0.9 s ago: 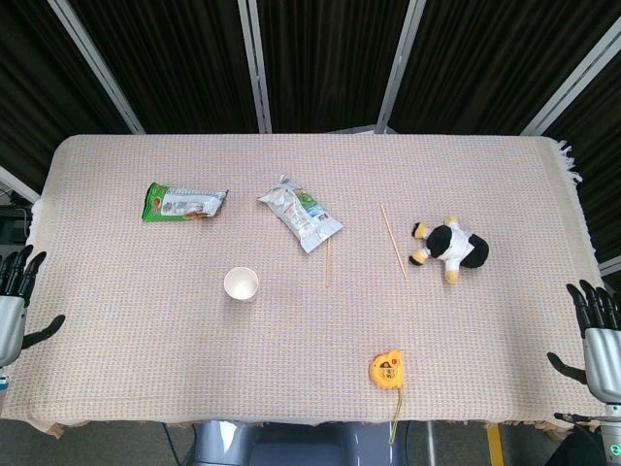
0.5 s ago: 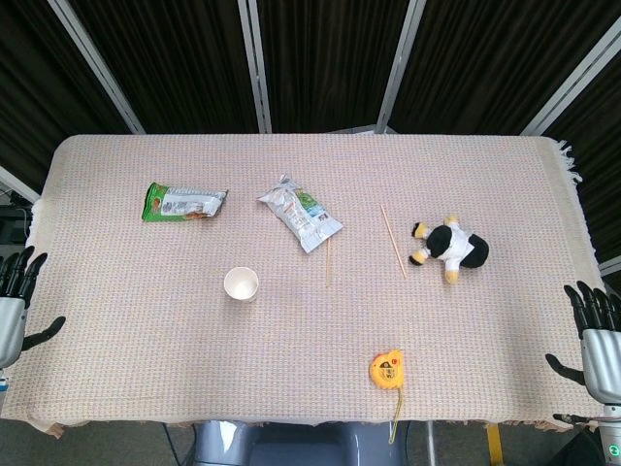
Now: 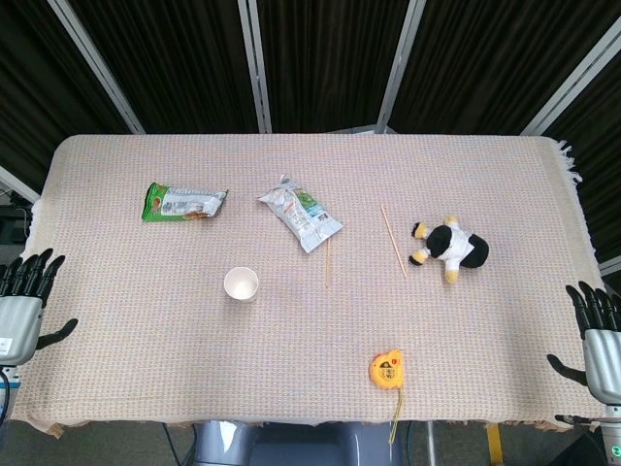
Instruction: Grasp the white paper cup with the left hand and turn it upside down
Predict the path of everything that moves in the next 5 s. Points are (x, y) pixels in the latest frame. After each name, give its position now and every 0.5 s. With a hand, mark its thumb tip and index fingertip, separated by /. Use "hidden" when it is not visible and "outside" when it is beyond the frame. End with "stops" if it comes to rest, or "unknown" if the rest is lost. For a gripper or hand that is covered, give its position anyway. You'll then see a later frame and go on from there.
white paper cup: (242, 284) (242, 284) (242, 284) (242, 284) (238, 290) (227, 296) (219, 291) (218, 289) (217, 294) (233, 297) (246, 305)
left hand: (76, 321)/(63, 257) (151, 305)/(160, 243) (213, 301)/(229, 249) (246, 306)/(258, 265) (241, 307)/(245, 283) (226, 306)/(226, 287) (211, 303)/(218, 263) (213, 305)/(225, 264) (224, 311)/(232, 279) (244, 312)/(247, 283) (259, 319)/(260, 290)

